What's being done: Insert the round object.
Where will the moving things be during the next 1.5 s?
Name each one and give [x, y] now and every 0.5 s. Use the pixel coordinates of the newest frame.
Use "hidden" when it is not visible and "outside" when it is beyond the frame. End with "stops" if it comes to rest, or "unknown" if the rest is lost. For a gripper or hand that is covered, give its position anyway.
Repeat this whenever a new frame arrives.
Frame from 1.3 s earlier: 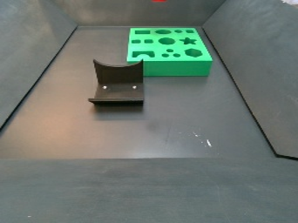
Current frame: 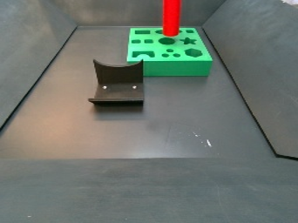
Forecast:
red cylinder: [171, 16] [170, 20] [169, 22] [168, 23]

